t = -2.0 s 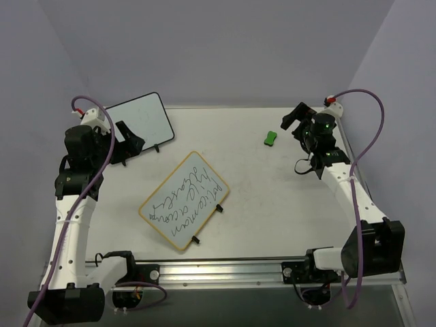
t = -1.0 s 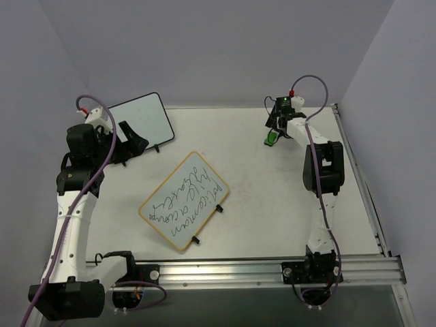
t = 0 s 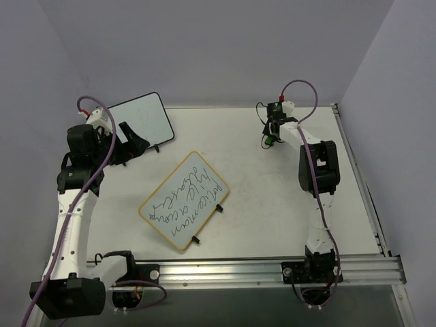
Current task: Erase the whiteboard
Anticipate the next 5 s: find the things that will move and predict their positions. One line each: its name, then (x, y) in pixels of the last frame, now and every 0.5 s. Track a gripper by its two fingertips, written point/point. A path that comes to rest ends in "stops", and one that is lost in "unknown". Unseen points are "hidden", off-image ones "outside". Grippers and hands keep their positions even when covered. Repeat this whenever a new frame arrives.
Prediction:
green eraser: (270, 138) (272, 139) (271, 140) (271, 140) (271, 140) (271, 140) (270, 139) (256, 141) (217, 147) (203, 155) (202, 157)
robot's left gripper: (129, 150)/(149, 143) (130, 150)/(149, 143) (131, 150)/(150, 143) (132, 151)/(150, 143) (132, 151)/(150, 143) (132, 151)/(150, 143) (133, 152)/(151, 144) (136, 161)/(153, 150) (146, 175)/(163, 164) (153, 174)/(165, 168) (157, 161)/(169, 159)
robot's right gripper: (269, 133)/(272, 134) (267, 132)/(275, 135) (266, 133)/(275, 136) (267, 134)/(274, 136) (267, 135)/(274, 137) (269, 135)/(273, 137) (269, 134)/(273, 136) (266, 141)/(270, 143) (214, 148)/(217, 148) (201, 157)/(205, 156) (200, 159)/(204, 158)

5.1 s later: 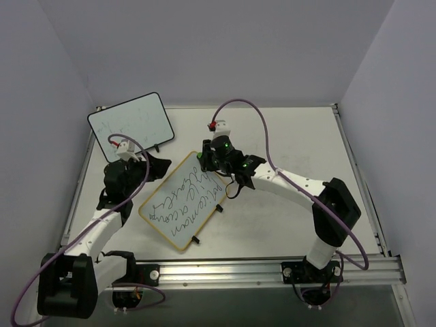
green eraser: (202, 157) (205, 163) (205, 168) (202, 171) (200, 170) (201, 168) (196, 169) (187, 174) (193, 169) (198, 167) (188, 179)
robot's left gripper: (158, 162)/(170, 160) (167, 163)/(178, 164) (172, 164)/(179, 165) (174, 166)/(181, 167) (178, 167)/(180, 167) stops
robot's right gripper: (201, 160)/(204, 159) (203, 165)/(207, 164) (203, 170)/(206, 169) (201, 174)/(205, 173) (198, 173)/(202, 172) (200, 170)/(204, 169) (199, 170)/(202, 169) (181, 180)/(185, 179) (195, 169)/(199, 168) (200, 167)/(204, 166) (184, 183)/(188, 182)

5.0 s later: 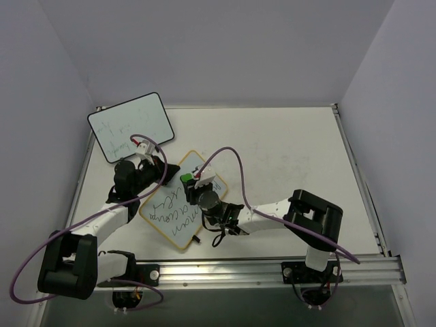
green eraser: (187, 179) (204, 172) (210, 169) (199, 165) (210, 174) (216, 181) (195, 179) (190, 182) (192, 183) (179, 189) (176, 189)
robot's right gripper: (184, 183)/(188, 182) (202, 175)/(206, 174) (207, 173)/(211, 172) (196, 169)/(200, 168) (210, 181)/(213, 180) (214, 185)/(217, 185) (185, 185)/(189, 184) (193, 187)/(196, 186) (190, 188)/(193, 187) (176, 194)/(180, 193) (173, 195)/(176, 193)

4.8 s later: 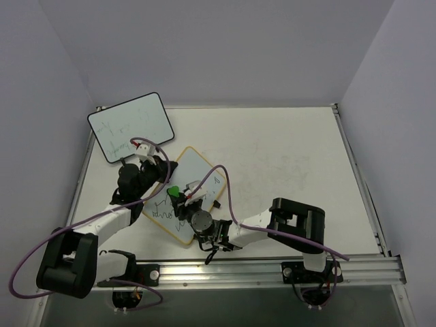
green eraser: (174, 192) (179, 185) (179, 184) (168, 196) (164, 202) (165, 200) (169, 196) (162, 201) (155, 210) (156, 216) (166, 212)
robot's right gripper: (171, 197)/(175, 196) (179, 188)/(182, 187) (176, 189)/(180, 188) (165, 202)/(169, 200) (161, 208)/(165, 206) (165, 205)/(169, 203) (169, 199)/(172, 197) (159, 204)/(163, 202) (152, 216)/(155, 213) (156, 221)/(160, 219) (167, 215)/(170, 212)

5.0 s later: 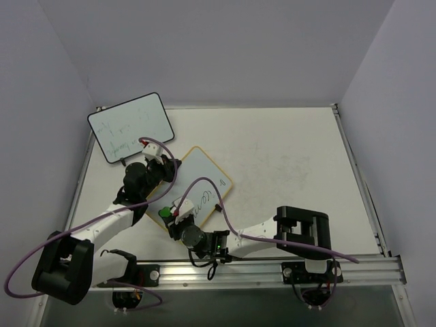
green eraser: (166, 213) (178, 194) (180, 191) (180, 191) (180, 191) (180, 191) (179, 191) (179, 191) (176, 192) (173, 193) (193, 181)
robot's left gripper: (179, 160)/(181, 161) (184, 164)/(184, 164) (173, 156)/(178, 157) (169, 148)/(178, 148) (173, 152)/(179, 153) (176, 156)/(181, 157) (177, 157)/(181, 158) (179, 157)/(180, 157) (179, 157)/(180, 157) (180, 156)/(180, 156) (183, 158)/(183, 158)
robot's right gripper: (166, 216)/(169, 214) (179, 195)/(183, 194) (179, 195)/(182, 194) (179, 196)/(182, 194) (179, 196)/(182, 194) (179, 196)/(182, 194) (178, 195)/(182, 194) (178, 195)/(182, 194) (174, 197)/(178, 195) (172, 197)/(175, 195) (192, 185)/(196, 184)

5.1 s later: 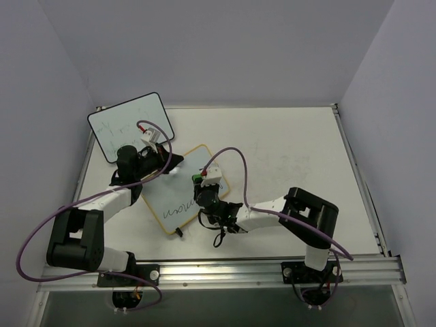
green eraser: (198, 178) (203, 183) (187, 200) (168, 206) (163, 210) (157, 211) (154, 212) (152, 207) (150, 204) stops
robot's left gripper: (183, 157)/(183, 157) (183, 157)/(183, 157) (184, 159)/(184, 159) (186, 164)/(186, 164) stops
robot's right gripper: (197, 182)/(200, 182) (204, 184)/(207, 183) (187, 199)/(191, 198) (167, 212)/(170, 210) (163, 216)/(166, 213) (157, 216)/(160, 214) (155, 214)/(158, 211) (151, 202)/(155, 200) stops

